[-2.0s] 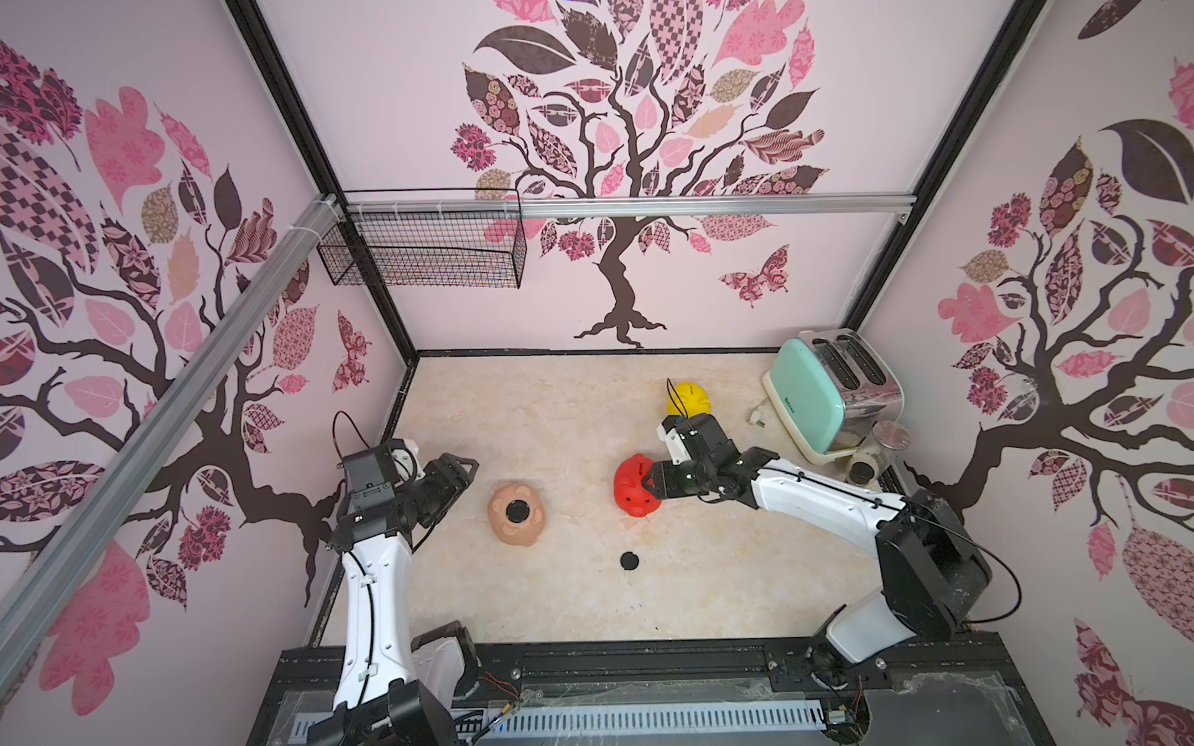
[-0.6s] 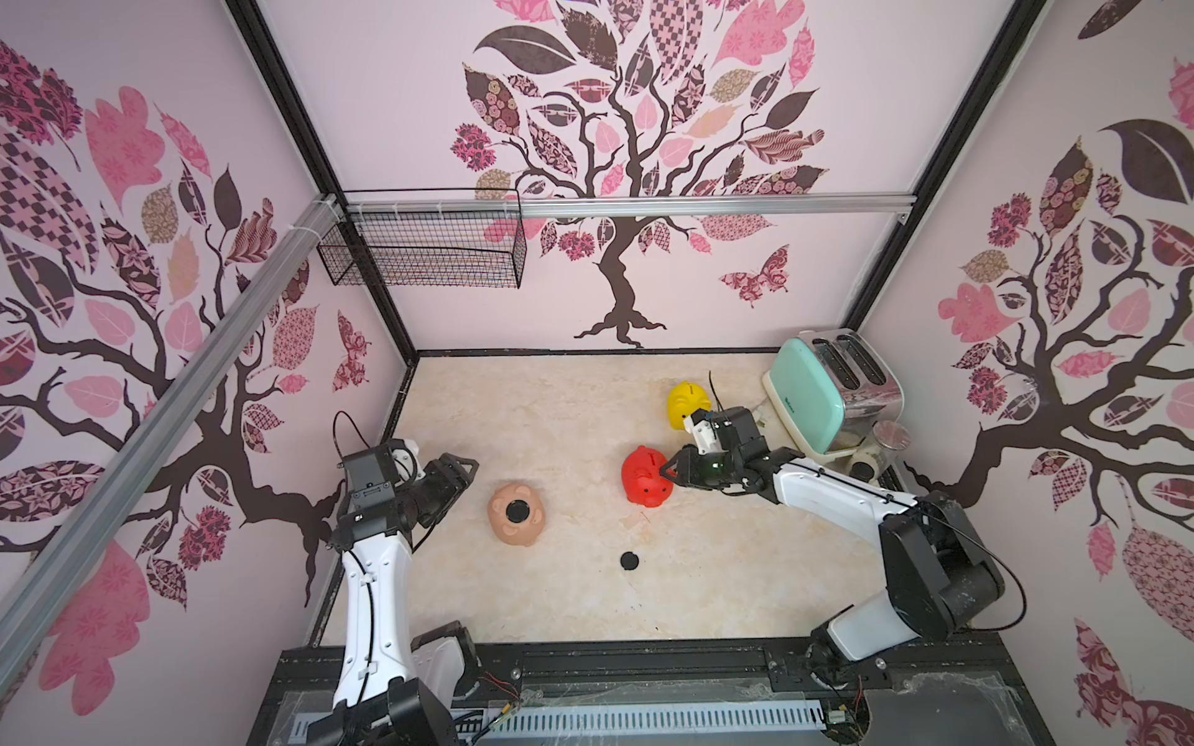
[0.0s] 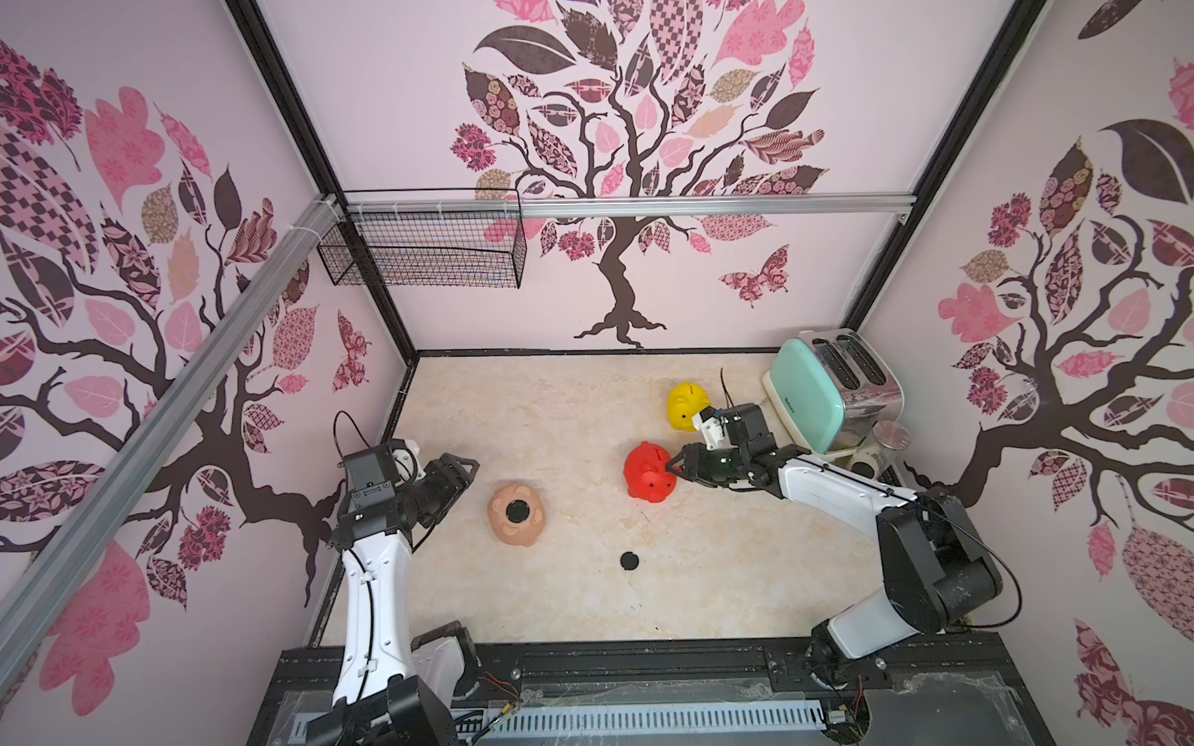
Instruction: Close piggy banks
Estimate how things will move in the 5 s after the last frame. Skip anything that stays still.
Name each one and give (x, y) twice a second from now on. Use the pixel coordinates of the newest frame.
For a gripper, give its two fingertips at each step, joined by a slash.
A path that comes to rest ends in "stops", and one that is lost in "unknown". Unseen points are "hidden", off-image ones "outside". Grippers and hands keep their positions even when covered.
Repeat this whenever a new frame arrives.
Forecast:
robot's right gripper: (667, 467)/(679, 471) (673, 462)/(684, 468) (678, 471)/(691, 477) (678, 466)/(697, 473) (665, 433)/(688, 443) (651, 433)/(674, 440) (623, 433)/(645, 436) (603, 438)/(623, 437) (583, 442)/(608, 437) (629, 431)/(671, 433) (625, 449)/(667, 456)

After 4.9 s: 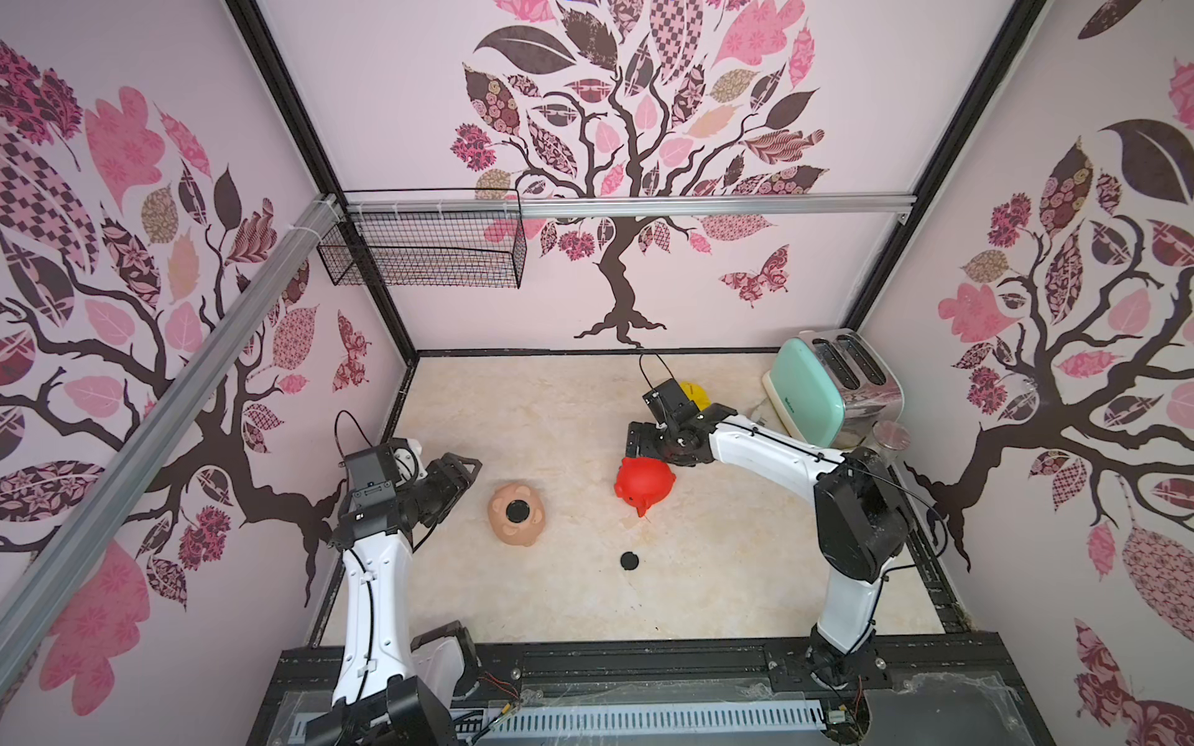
red piggy bank: (644, 483) (650, 490) (658, 497) (662, 503) (662, 506) (660, 508) (661, 510) (667, 513) (676, 516) (680, 518) (689, 520)
robot's right gripper: (627, 445)/(668, 453) (622, 460)/(664, 461) (625, 471)/(667, 459) (619, 482)/(659, 463) (627, 479)/(669, 461) (636, 486)/(679, 471) (639, 480)/(676, 468) (644, 474)/(671, 466) (658, 475)/(681, 470) (665, 478)/(686, 475) (676, 482)/(698, 481)

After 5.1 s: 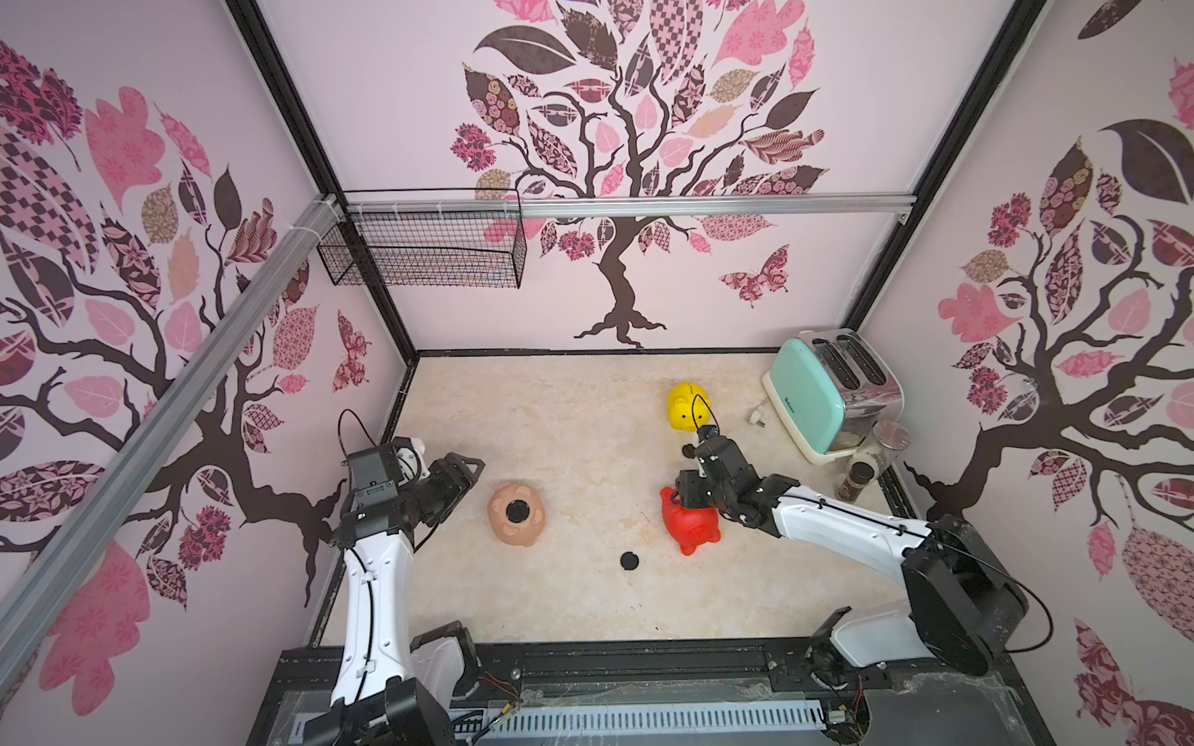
robot's left gripper: (465, 487)/(484, 464) (465, 487)/(484, 464) (465, 487)/(484, 464) (463, 486)/(482, 463) (462, 481)/(483, 460) (477, 472)/(499, 458) (491, 473)/(513, 462) (566, 468)/(593, 466) (618, 461)/(645, 461) (651, 452)/(675, 451) (674, 460)/(696, 459)
robot's right gripper: (676, 482)/(699, 481) (679, 478)/(705, 478) (676, 474)/(717, 474) (687, 462)/(729, 461) (709, 476)/(750, 480) (723, 509)/(761, 520) (724, 523)/(759, 537) (728, 541)/(762, 555) (731, 557)/(763, 573) (727, 546)/(759, 564) (727, 544)/(759, 561)

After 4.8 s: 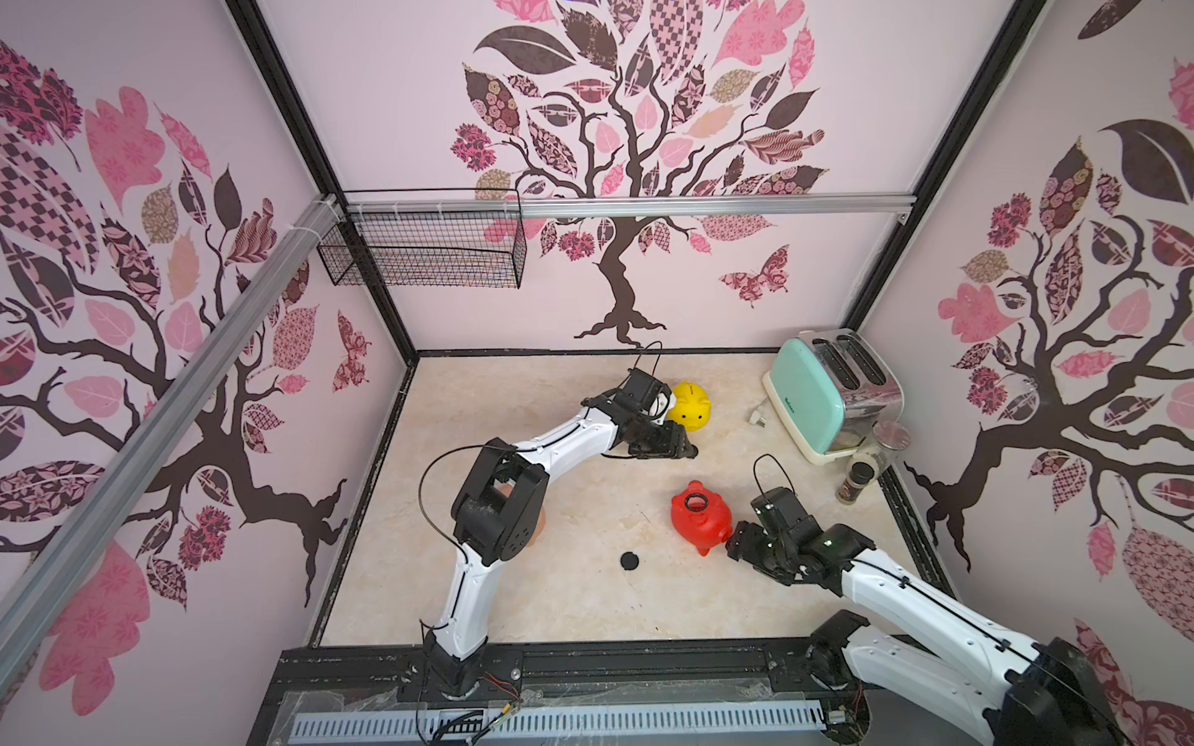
red piggy bank: (701, 517) (700, 517) (698, 515) (687, 512) (673, 514) stops
robot's left gripper: (667, 452)/(690, 451) (680, 469)/(700, 468) (674, 482)/(693, 481) (656, 479)/(676, 477) (644, 483)/(664, 480) (633, 474)/(654, 470) (635, 452)/(657, 448) (648, 452)/(668, 449) (658, 465)/(678, 463) (661, 467)/(680, 465) (650, 483)/(669, 481)
robot's right gripper: (727, 544)/(760, 561) (725, 545)/(756, 561) (722, 548)/(753, 563) (711, 532)/(741, 546) (701, 521)/(730, 533) (705, 500)/(736, 513) (715, 506)/(748, 513) (696, 538)/(726, 536) (688, 544)/(718, 542) (696, 540)/(724, 538) (703, 536)/(732, 534)

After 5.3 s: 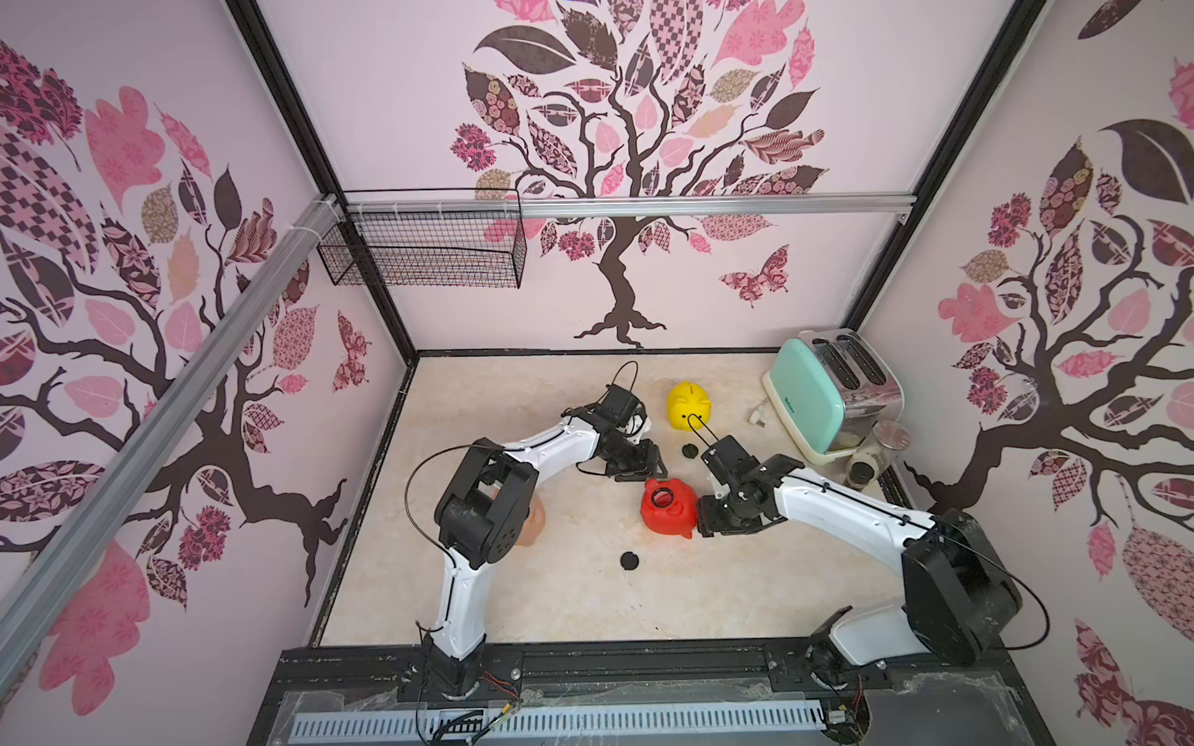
red piggy bank: (670, 507) (662, 505) (656, 506) (650, 511) stops
robot's left gripper: (645, 478)/(665, 475) (628, 483)/(648, 478) (620, 486)/(641, 482) (611, 490)/(633, 486) (604, 490)/(626, 486) (596, 491)/(619, 487) (586, 469)/(610, 465) (537, 471)/(565, 472) (472, 496)/(506, 496) (455, 497)/(491, 494) (453, 498)/(490, 494)
robot's right gripper: (699, 528)/(726, 527) (693, 515)/(719, 514) (685, 507)/(711, 507) (675, 498)/(699, 498) (663, 489)/(686, 489) (655, 484)/(677, 484) (665, 463)/(689, 462) (661, 489)/(685, 481) (621, 580)/(644, 563) (609, 590)/(632, 573) (607, 577)/(632, 561)

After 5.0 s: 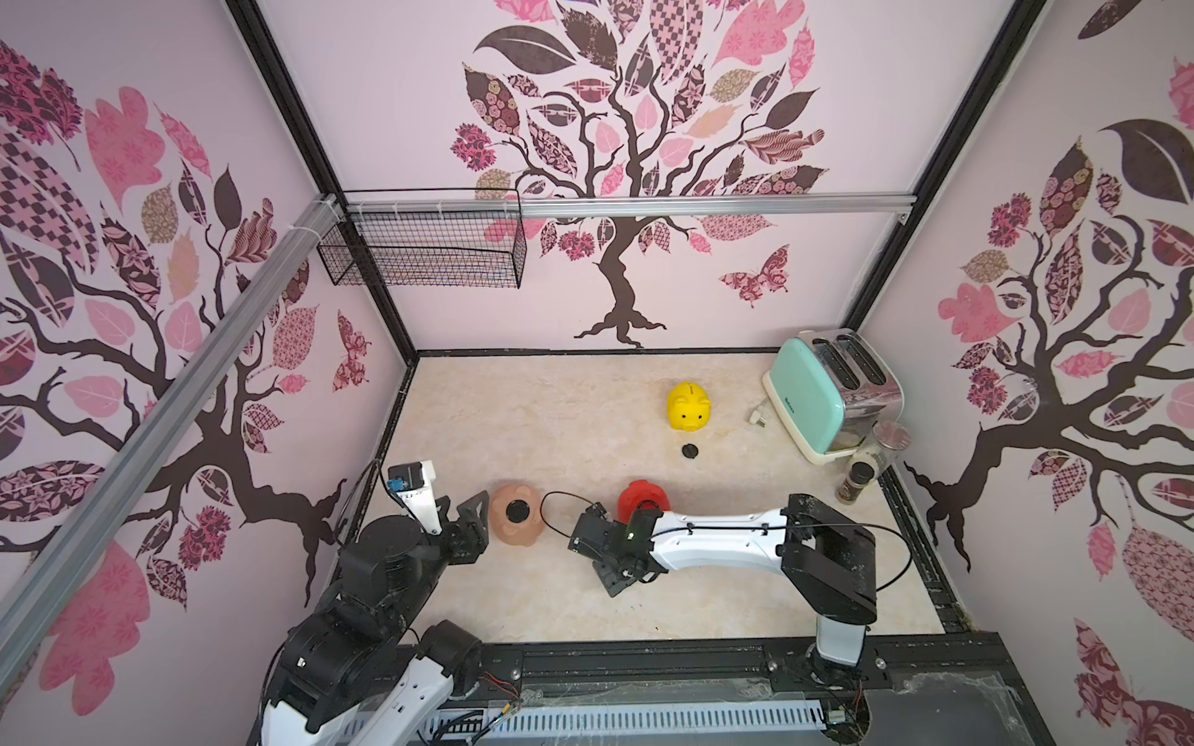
robot's right gripper: (608, 577)/(632, 561) (610, 577)/(634, 561) (606, 581)/(630, 564) (595, 591)/(617, 573) (584, 603)/(606, 584) (586, 581)/(599, 570) (596, 583)/(607, 574) (601, 585)/(610, 578) stops

